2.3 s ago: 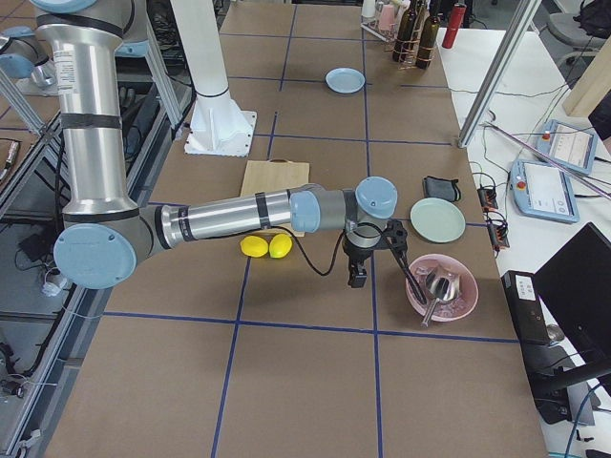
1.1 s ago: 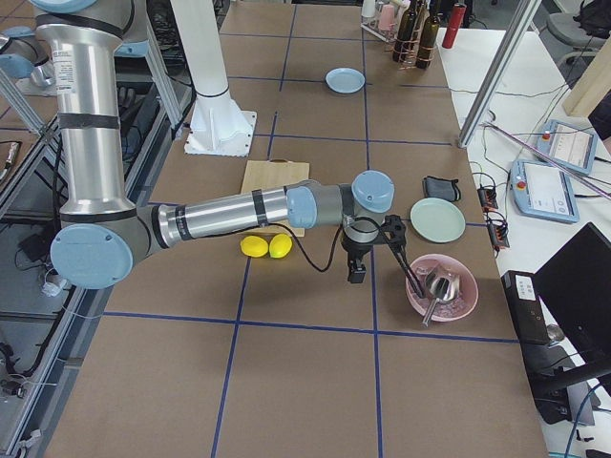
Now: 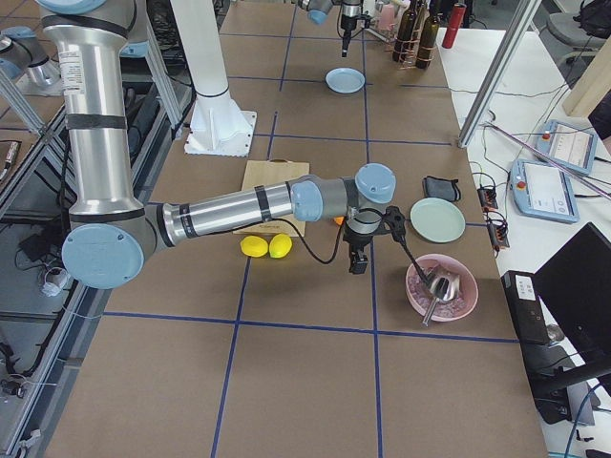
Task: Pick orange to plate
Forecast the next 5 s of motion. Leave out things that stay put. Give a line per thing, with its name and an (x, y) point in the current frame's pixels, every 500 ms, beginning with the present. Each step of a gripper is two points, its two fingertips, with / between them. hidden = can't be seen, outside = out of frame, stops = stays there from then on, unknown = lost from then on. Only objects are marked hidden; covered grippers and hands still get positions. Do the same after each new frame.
light blue plate: (345, 80) (345, 80) (345, 80) (351, 86) (356, 91) (349, 112) (342, 131) (341, 135) stops
robot's left gripper: (343, 50)/(342, 57) (344, 62)/(343, 70) (341, 69)/(340, 75) (341, 74)/(341, 75) (353, 78)/(353, 79) (345, 99)/(345, 100) (336, 121)/(337, 121) (335, 122)/(336, 123) (339, 114)/(341, 117) (342, 104)/(344, 107) (342, 104)/(344, 106)
robot's right gripper: (346, 241)/(352, 270) (346, 242)/(353, 271) (347, 243)/(353, 271) (347, 241)/(353, 270) (347, 240)/(353, 268) (347, 238)/(354, 267) (348, 234)/(355, 262) (347, 232)/(355, 261) (346, 214)/(354, 240) (339, 189)/(343, 212) (339, 191)/(340, 211)

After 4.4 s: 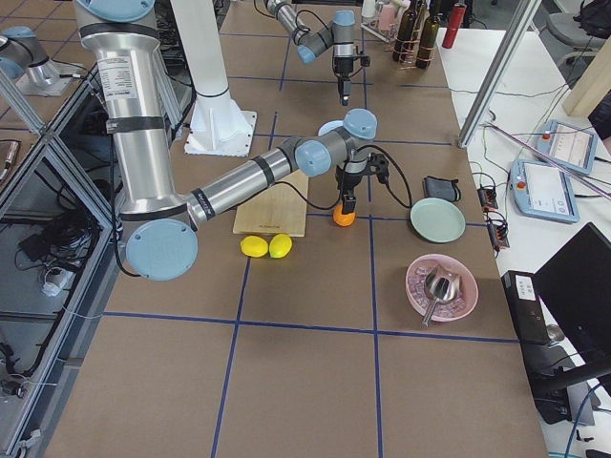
orange: (344, 216) (344, 216) (344, 216) (343, 216) (343, 217) (343, 217) (343, 217) (343, 217) (342, 203) (340, 180) (338, 158)
robot's left gripper: (342, 105)/(344, 107) (342, 104)/(344, 106) (342, 104)/(344, 106) (341, 104)/(344, 106) (341, 104)/(344, 106) (341, 104)/(344, 106) (341, 104)/(344, 106) (341, 104)/(343, 106) (341, 104)/(343, 106) (342, 87)/(344, 88) (345, 51)/(345, 51)
robot's right gripper: (341, 191)/(345, 214) (338, 190)/(340, 211) (343, 196)/(343, 217) (346, 197)/(346, 218) (348, 199)/(349, 220) (347, 202)/(347, 222) (342, 204)/(343, 224) (341, 205)/(342, 225) (343, 207)/(344, 225) (346, 191)/(347, 207) (337, 148)/(335, 164)

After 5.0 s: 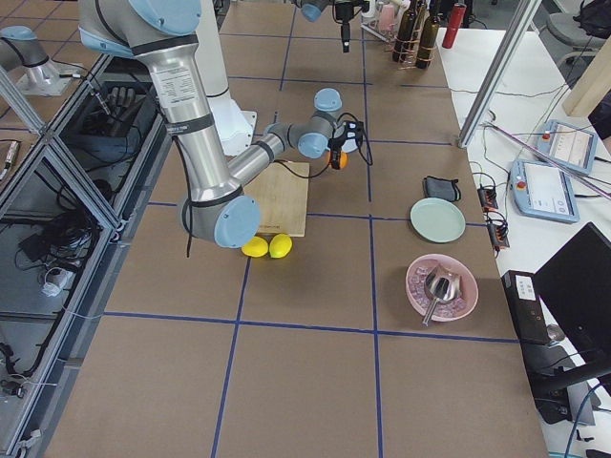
orange: (338, 159) (337, 143) (337, 132) stops
robot's left gripper: (344, 53)/(345, 53) (345, 42)/(345, 43) (345, 42)/(345, 43) (345, 43)/(345, 43) (345, 43)/(345, 44) (345, 43)/(345, 43) (345, 43)/(345, 44) (354, 31)/(352, 35) (361, 1)/(356, 6) outside outside
robot's right gripper: (338, 151)/(336, 166) (333, 128)/(331, 143) (340, 127)/(338, 141) (344, 128)/(342, 142) (343, 129)/(341, 143) (344, 125)/(341, 142) (351, 114)/(347, 134) (366, 147)/(363, 172) (378, 191)/(378, 220) (371, 228)/(376, 259) (350, 250)/(355, 283)

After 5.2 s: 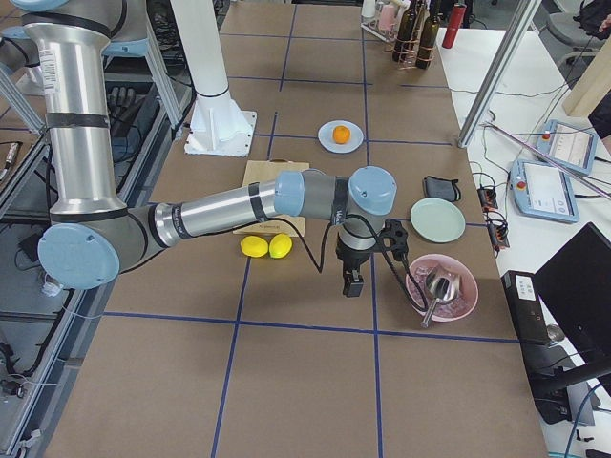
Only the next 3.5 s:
robot's right gripper: (341, 259)/(347, 292) (333, 267)/(337, 301) (333, 265)/(337, 298) (334, 263)/(339, 295) (337, 264)/(343, 296) (338, 266)/(343, 298) (340, 269)/(347, 301) (341, 268)/(349, 301)

